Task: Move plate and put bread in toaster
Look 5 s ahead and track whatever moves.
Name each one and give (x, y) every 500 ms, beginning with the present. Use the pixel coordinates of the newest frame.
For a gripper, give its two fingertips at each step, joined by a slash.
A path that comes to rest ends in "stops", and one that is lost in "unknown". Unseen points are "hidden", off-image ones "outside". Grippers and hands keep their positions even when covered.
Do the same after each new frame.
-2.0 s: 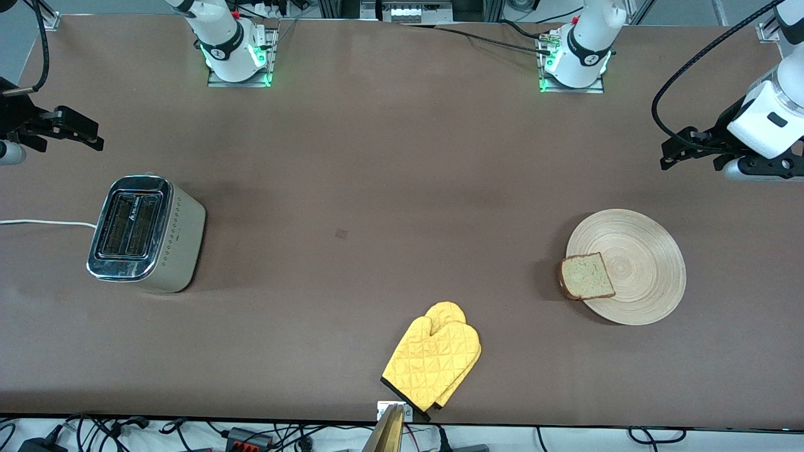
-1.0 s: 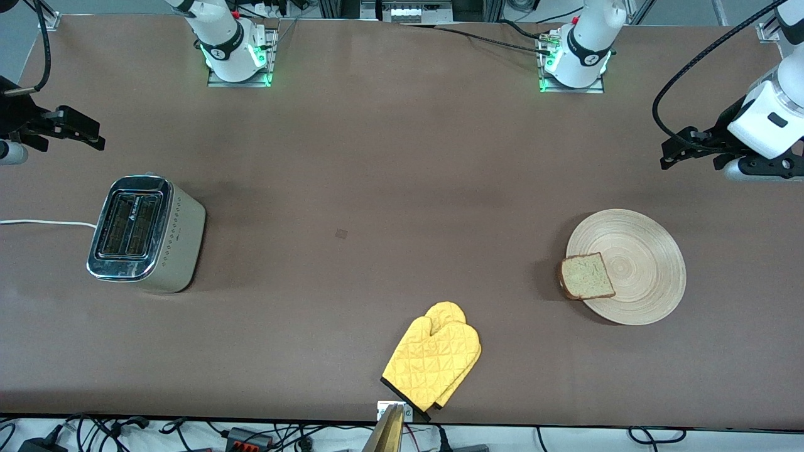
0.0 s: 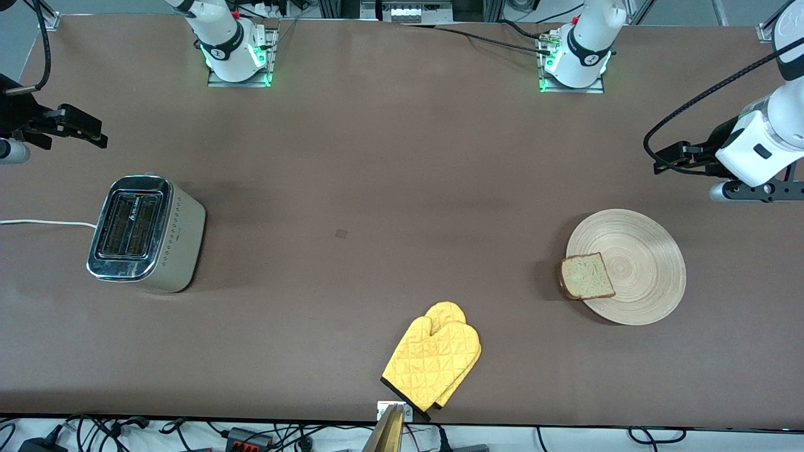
robot's left gripper: (657, 169)/(704, 170) (677, 175)/(722, 175) (692, 172)/(731, 173) (709, 181)/(738, 183) (714, 185)/(737, 188) (715, 187)/(735, 190) (713, 188)/(733, 192) (701, 212)/(715, 218) (693, 241)/(699, 245) (669, 246)/(671, 247) (660, 247)/(661, 247)

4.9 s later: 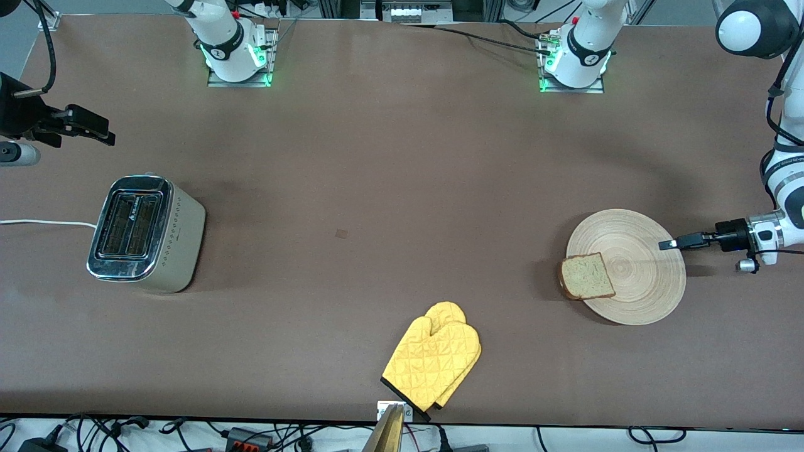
round wooden plate: (626, 266) (601, 264) (560, 260) (487, 252) (415, 243) (400, 238) stops
slice of bread: (587, 276) (560, 272) (516, 266) (442, 259) (369, 250) (354, 244) stops
robot's left gripper: (661, 247)/(661, 248) (654, 245)/(654, 245) (601, 243)/(601, 244) (524, 235)/(525, 235) (453, 227)/(454, 227) (441, 221)/(442, 221) (440, 222)/(450, 224) (488, 225)/(498, 233) (547, 216)/(565, 230) (597, 195)/(631, 209) (641, 184)/(686, 198)
robot's right gripper: (63, 141)/(111, 140) (63, 141)/(111, 140) (59, 140)/(108, 140) (59, 140)/(107, 139) (74, 143)/(120, 141) (102, 153)/(142, 151) (160, 175)/(192, 175) (227, 177)/(255, 177) (262, 195)/(288, 198) (297, 213)/(322, 218) (310, 233)/(336, 237)

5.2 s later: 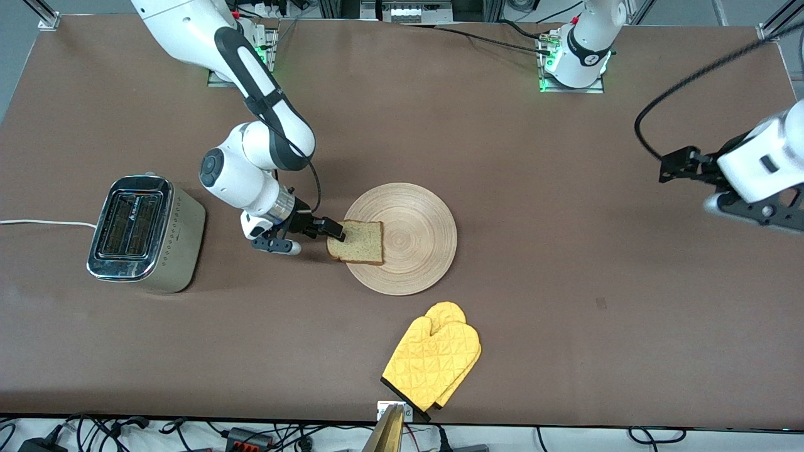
slice of bread: (356, 242) (356, 242) (356, 242) (356, 242) (358, 241) (327, 223) (258, 189) (183, 163) (118, 165) (113, 188) (119, 212)
robot's left gripper: (662, 177)/(713, 190) (684, 174)/(736, 180) (657, 155)/(706, 157) stops
robot's right gripper: (317, 236)/(343, 239) (321, 243)/(347, 247) (327, 245)/(346, 247) (331, 245)/(345, 248) (341, 243)/(348, 244) (346, 239)/(349, 239) (271, 212)/(274, 213) (165, 166)/(170, 166) (92, 169)/(98, 169) (98, 197)/(103, 197) (105, 219)/(110, 219)

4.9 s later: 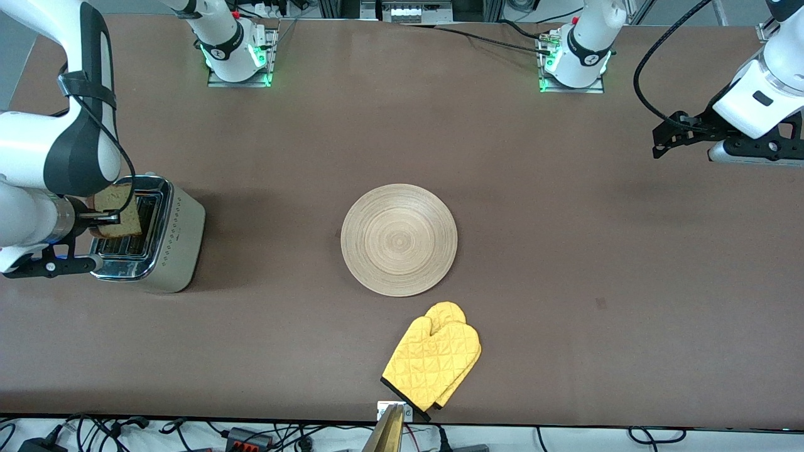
slice of bread: (117, 211) (124, 218) (127, 229) (134, 227) (139, 226) stops
robot's right gripper: (101, 217)/(106, 217) (111, 223)/(116, 223) (116, 237)/(121, 237) (113, 238)/(130, 237) (109, 224)/(151, 223) (98, 198)/(137, 194) (98, 200)/(139, 195) (89, 196)/(130, 193) (82, 190)/(128, 185) (88, 174)/(136, 173) (87, 166)/(136, 171)

